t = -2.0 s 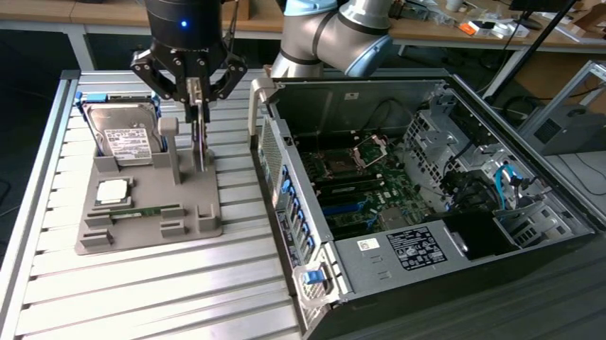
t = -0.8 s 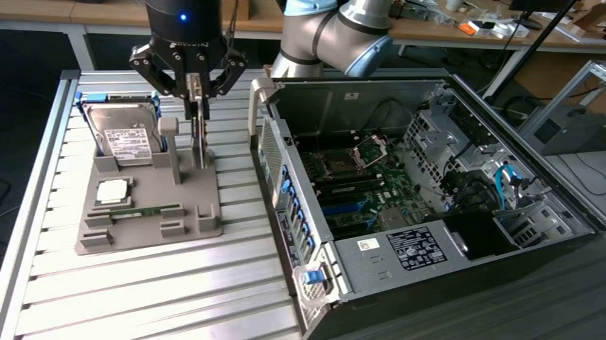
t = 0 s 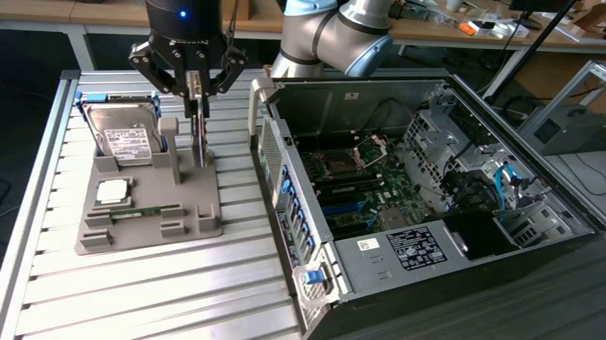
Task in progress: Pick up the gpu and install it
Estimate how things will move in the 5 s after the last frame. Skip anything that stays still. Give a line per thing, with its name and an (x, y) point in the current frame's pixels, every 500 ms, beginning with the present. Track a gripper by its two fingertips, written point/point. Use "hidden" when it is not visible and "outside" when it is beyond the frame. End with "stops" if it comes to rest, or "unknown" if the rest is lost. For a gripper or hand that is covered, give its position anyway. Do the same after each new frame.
graphics card: (199, 125) (198, 123) (198, 122) (198, 120) (198, 119) (198, 118) (198, 117) (198, 115) stops
black Robotiq gripper: (190, 117)/(205, 116) (190, 116)/(205, 115) (190, 114)/(205, 113) (190, 113)/(205, 112) (189, 112)/(205, 111) (189, 111)/(205, 110) (189, 109)/(205, 108) (189, 107)/(205, 107) stops

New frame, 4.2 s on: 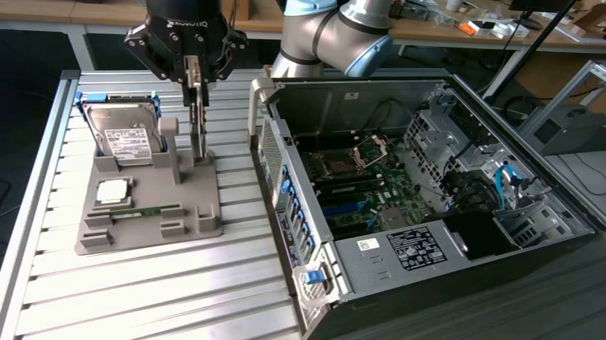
graphics card: (198, 113) (198, 112) (197, 110) (197, 109) (197, 108) (197, 106) (197, 105) (196, 103) (196, 102) (198, 102) (204, 101)
black Robotiq gripper: (189, 106)/(205, 105) (189, 104)/(204, 103) (189, 103)/(204, 102) (189, 102)/(204, 101) (188, 100)/(204, 99) (188, 98)/(204, 97) (188, 97)/(204, 96) (188, 95)/(204, 94) (187, 93)/(204, 93) (190, 93)/(205, 93) (196, 93)/(211, 92)

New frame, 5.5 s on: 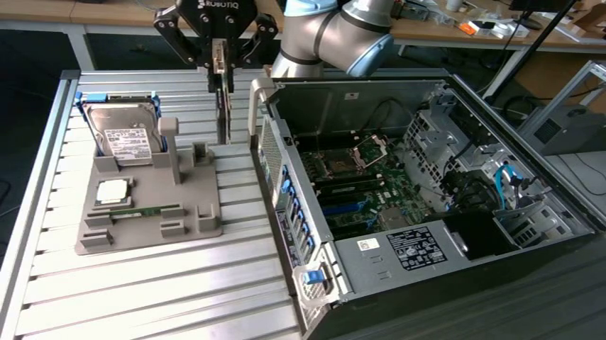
graphics card: (223, 101) (225, 101) (226, 101) (227, 101) (229, 101) (231, 100) (234, 100) (237, 100) (243, 100) (250, 100) (257, 100)
black Robotiq gripper: (214, 93)/(229, 92) (216, 93)/(231, 92) (218, 93)/(233, 92) (219, 93)/(234, 92) (221, 93)/(236, 92) (223, 93)/(238, 92) (225, 92)/(240, 92) (228, 92)/(243, 92) (234, 92)/(250, 91) (242, 92)/(257, 91) (249, 91)/(264, 91)

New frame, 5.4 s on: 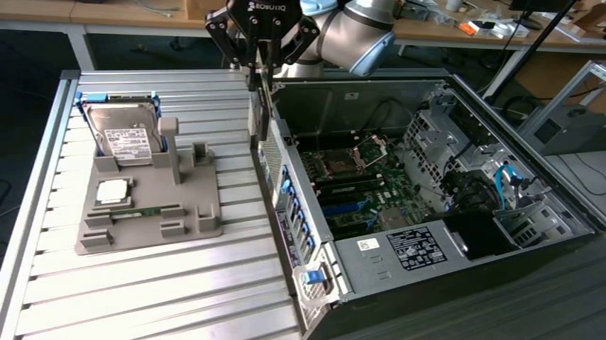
graphics card: (261, 99) (263, 99) (265, 99) (267, 99) (269, 99) (271, 99) (272, 99) stops
black Robotiq gripper: (254, 91)/(269, 91) (256, 91)/(271, 90) (258, 91)/(273, 90) (260, 91)/(275, 90) (263, 91)/(277, 90) (264, 91)/(278, 90) (265, 91)/(279, 90) stops

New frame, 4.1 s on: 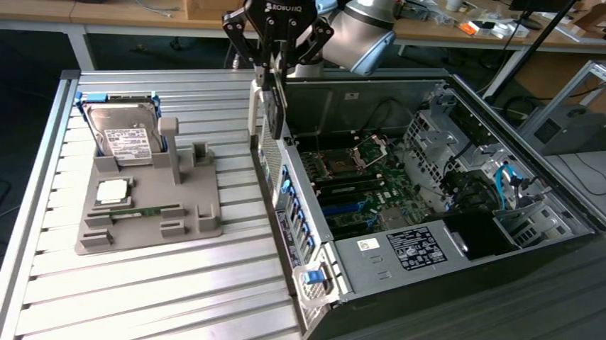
graphics card: (275, 98) (276, 98) (277, 98) (278, 98) (279, 98) (281, 98) (283, 98) (285, 98) stops
black Robotiq gripper: (268, 91)/(282, 90) (269, 91)/(283, 90) (270, 91)/(284, 90) (271, 91)/(286, 90) (273, 91)/(287, 90) (274, 91)/(288, 90) (276, 91)/(290, 90) (277, 91)/(292, 90) stops

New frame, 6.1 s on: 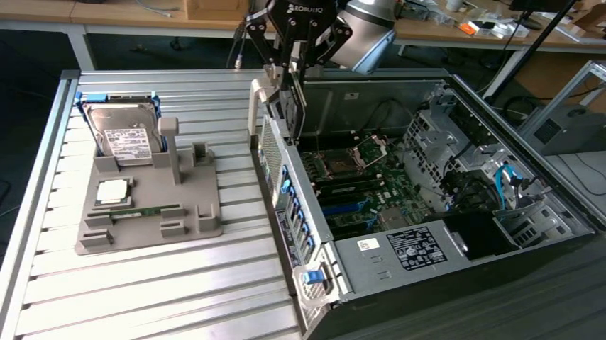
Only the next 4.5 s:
graphics card: (292, 98) (294, 97) (295, 97) (296, 97) (298, 97) (299, 97) (300, 97) stops
black Robotiq gripper: (285, 90)/(299, 90) (287, 90)/(301, 90) (288, 90)/(302, 90) (290, 90)/(304, 90) (292, 90)/(306, 90) (293, 90)/(307, 89) (295, 90)/(309, 89) stops

